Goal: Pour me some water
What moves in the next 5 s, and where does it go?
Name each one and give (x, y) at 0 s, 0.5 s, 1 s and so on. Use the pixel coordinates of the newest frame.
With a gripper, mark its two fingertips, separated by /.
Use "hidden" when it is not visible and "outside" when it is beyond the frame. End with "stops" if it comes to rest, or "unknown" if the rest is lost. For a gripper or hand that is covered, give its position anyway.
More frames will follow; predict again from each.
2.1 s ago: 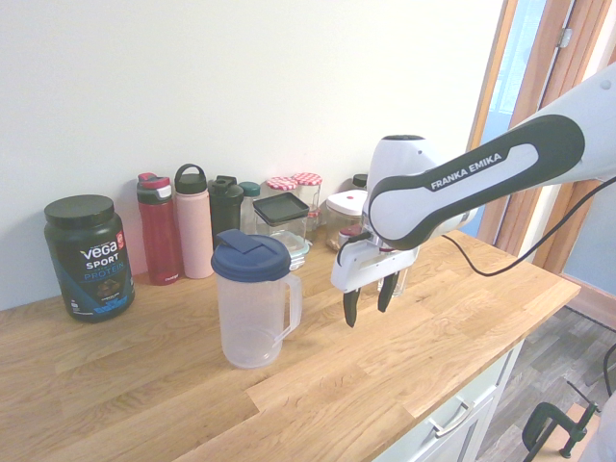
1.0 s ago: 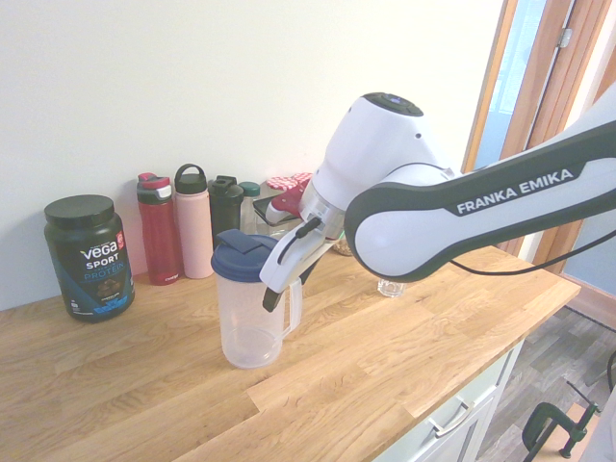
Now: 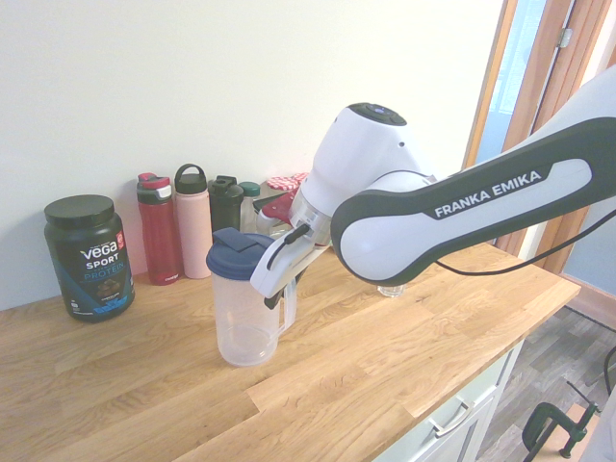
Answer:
clear pitcher with blue lid: (248, 296) (246, 296) (255, 290) (305, 272) (370, 268) (464, 265) (493, 256) (484, 245) (478, 234) (471, 221) (459, 225)
robot gripper: (269, 308)/(292, 287) (274, 304)/(284, 293) (281, 300)/(292, 289) (332, 285)/(341, 276) (399, 277)/(408, 269) (497, 269)/(503, 263) (526, 254)/(529, 250) (515, 238)/(517, 233) (504, 219)/(505, 215) (486, 201)/(486, 197) (472, 207)/(472, 202)

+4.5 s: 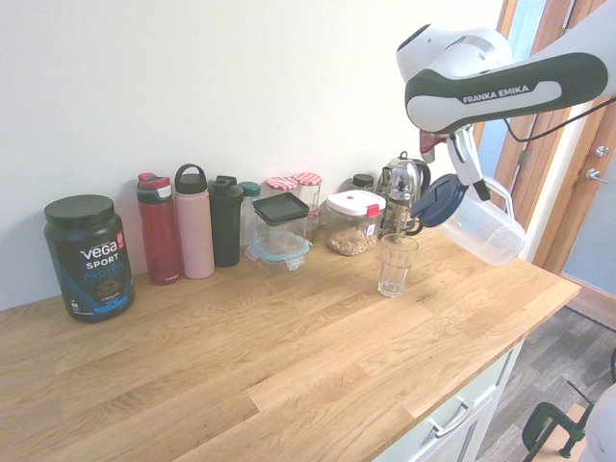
clear pitcher with blue lid: (471, 220) (458, 225) (455, 231) (453, 236) (434, 238) (413, 239) (386, 241) (312, 247) (268, 262) (250, 287) (244, 295)
robot gripper: (485, 200)/(485, 196) (472, 207)/(472, 203) (477, 216)/(476, 211) (483, 224)/(481, 219) (466, 229)/(464, 224) (447, 234)/(445, 229) (419, 241)/(418, 236) (334, 257)/(340, 254) (284, 278)/(295, 276) (265, 303)/(278, 300) (258, 314)/(277, 310)

